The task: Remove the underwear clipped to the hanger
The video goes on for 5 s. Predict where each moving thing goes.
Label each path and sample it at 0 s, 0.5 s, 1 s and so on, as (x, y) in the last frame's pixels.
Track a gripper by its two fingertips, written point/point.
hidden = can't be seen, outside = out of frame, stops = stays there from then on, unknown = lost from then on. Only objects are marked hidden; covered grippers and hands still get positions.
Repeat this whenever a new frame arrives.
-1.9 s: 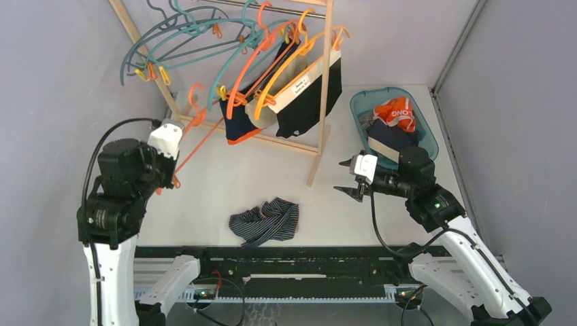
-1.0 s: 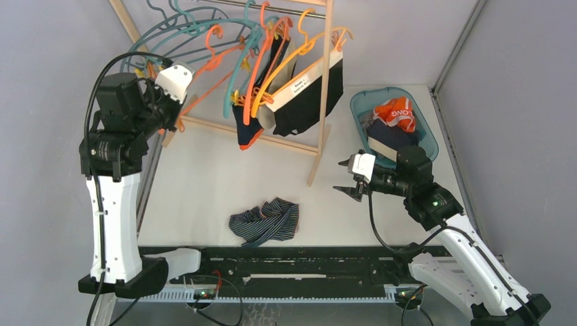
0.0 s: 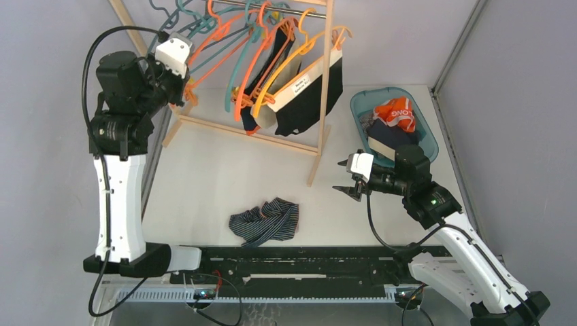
orange clip hanger: (213, 50) (215, 49) (217, 48) (218, 47) (210, 46) (204, 45) (202, 44) (200, 44) (197, 43) (193, 43) (191, 42)
navy underwear with orange trim: (261, 87) (257, 92) (253, 97) (250, 101) (248, 99) stops
robot's left gripper: (187, 74)/(187, 74) (197, 72)/(197, 72) (202, 69)/(202, 69) (206, 73)/(206, 73) (198, 74)/(198, 74) (178, 66)/(178, 66) (169, 64)/(169, 64) (175, 67)/(176, 68) (165, 74)/(181, 79) (139, 98)/(173, 107) (206, 168)/(225, 190)

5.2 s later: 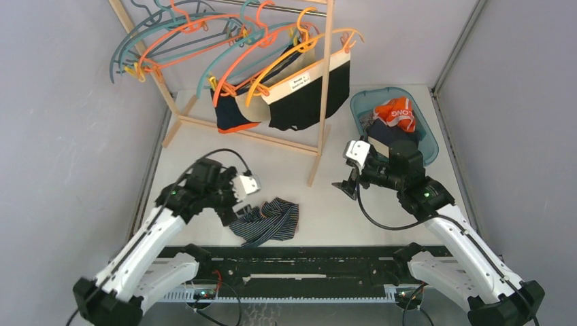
dark striped underwear: (266, 222) (266, 222) (269, 219) (281, 203) (303, 184) (311, 188) (337, 158) (368, 130) (383, 138) (384, 144) (386, 143)
robot's left gripper: (232, 190)/(242, 215) (252, 211)/(253, 231) (257, 223)/(257, 223) (265, 191)/(265, 191) (293, 176)/(293, 176) (311, 183)/(311, 185) (298, 163)/(303, 190) (259, 134)/(279, 163) (223, 122)/(250, 145) (205, 122)/(236, 142) (179, 97)/(215, 112)
robot's right gripper: (332, 182)/(344, 153) (335, 180)/(348, 151) (335, 180)/(347, 152) (332, 186)/(342, 156) (322, 200)/(324, 169) (315, 201)/(314, 186) (329, 175)/(329, 173) (379, 135)/(380, 134) (393, 144)/(394, 143) (381, 148)/(405, 139) (357, 150)/(379, 136)

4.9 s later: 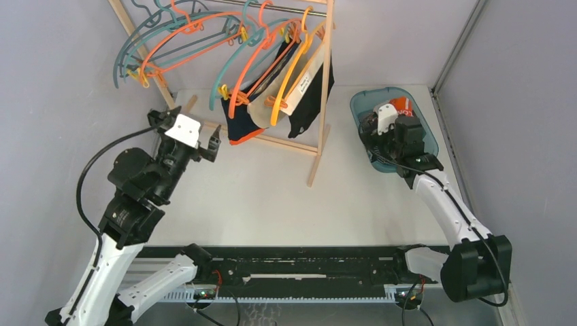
teal hanger with yellow clips: (246, 55) (246, 55) (246, 55) (246, 55) (246, 55) (244, 56) (243, 53) (240, 51) (235, 49) (221, 52) (207, 79)
navy underwear with orange trim: (254, 97) (255, 97) (255, 97) (255, 97) (259, 95) (258, 93) (260, 89) (260, 84) (260, 79) (249, 83) (227, 118)
robot's left gripper: (185, 107)/(220, 124) (182, 71)/(218, 86) (212, 60)/(237, 71) (225, 65)/(236, 70) (234, 66)/(235, 67) (228, 68)/(230, 69) (229, 62)/(231, 63) (225, 63)/(227, 63) (218, 62)/(220, 62) (207, 62)/(209, 62) (182, 89)/(183, 89)
robot's right gripper: (369, 147)/(392, 135) (353, 155)/(373, 139) (347, 158)/(366, 140) (346, 160)/(364, 141) stops

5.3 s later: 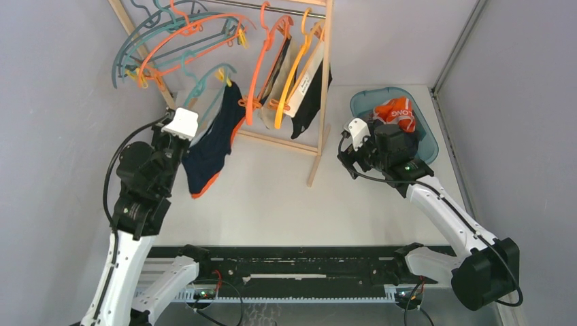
teal hanger with yellow clips: (200, 95) (219, 145) (255, 173) (281, 174) (293, 186) stops
navy underwear with orange trim: (214, 140) (217, 192) (236, 210) (265, 203) (279, 207) (280, 213) (281, 212) (280, 212) (280, 212) (280, 212) (268, 213)
robot's left gripper: (179, 115)/(181, 116) (193, 154)/(195, 155) (225, 175)/(226, 177) (249, 165)/(250, 167) (258, 171)/(258, 173) (258, 174)/(258, 175) (259, 174)/(259, 176) (259, 174)/(259, 176) (259, 174)/(259, 176) (259, 173)/(259, 175) (258, 169)/(258, 171)
robot's right gripper: (343, 163)/(360, 145) (342, 164)/(359, 145) (340, 166)/(356, 146) (346, 164)/(361, 145) (341, 173)/(348, 155) (341, 191)/(342, 178) (340, 197)/(339, 186) (339, 198)/(338, 190) stops

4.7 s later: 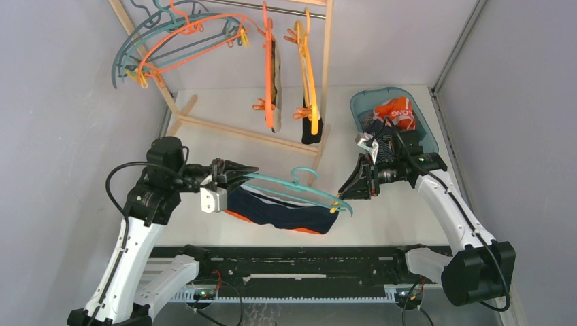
teal hanger with yellow clips: (294, 190) (294, 188) (294, 185) (295, 179) (297, 172) (298, 171) (298, 168) (298, 171) (302, 182) (305, 188) (305, 188)
navy underwear with orange trim: (280, 211) (261, 214) (256, 215) (256, 216) (256, 215) (257, 214) (259, 214) (262, 215) (264, 218) stops
robot's left gripper: (258, 172)/(258, 173) (258, 168)/(258, 170) (258, 168)/(258, 169) (258, 164)/(258, 166) (259, 159)/(260, 161) (262, 160)/(262, 161) (261, 159)/(262, 163) (256, 150)/(262, 178) (244, 152)/(255, 179) (250, 168)/(256, 200) (260, 180)/(261, 200)
robot's right gripper: (339, 196)/(338, 192) (337, 198)/(337, 194) (339, 197)/(338, 185) (346, 181)/(347, 163) (335, 186)/(338, 165) (327, 177)/(328, 170) (328, 173)/(329, 171) (335, 175)/(336, 172) (345, 186)/(345, 184) stops

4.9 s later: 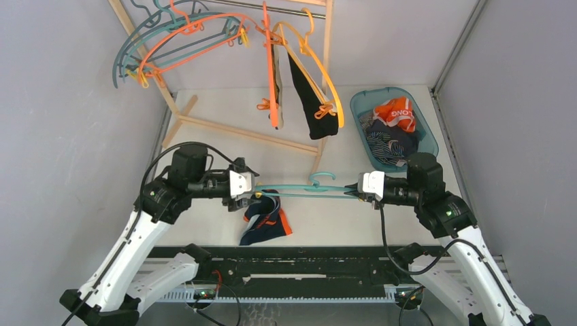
teal hanger with yellow clips: (305, 188) (306, 188) (306, 188) (306, 188) (306, 187) (306, 187) (302, 191) (302, 191) (300, 189) (283, 178) (234, 151)
robot's left gripper: (259, 177)/(261, 200) (261, 185)/(262, 198) (263, 185)/(264, 195) (263, 188)/(263, 195) (261, 181)/(264, 204) (252, 173)/(258, 205) (255, 173)/(258, 198) (267, 188)/(268, 194) (268, 196)/(268, 196) (251, 188)/(251, 188) (196, 171)/(196, 171)
robot's right gripper: (345, 189)/(345, 187) (345, 189)/(346, 187) (345, 190)/(345, 188) (345, 190)/(345, 188) (347, 187)/(347, 185) (344, 189)/(344, 187) (340, 192)/(340, 190) (340, 192)/(340, 190) (339, 192)/(340, 190) (340, 198)/(343, 172) (342, 192)/(347, 167)

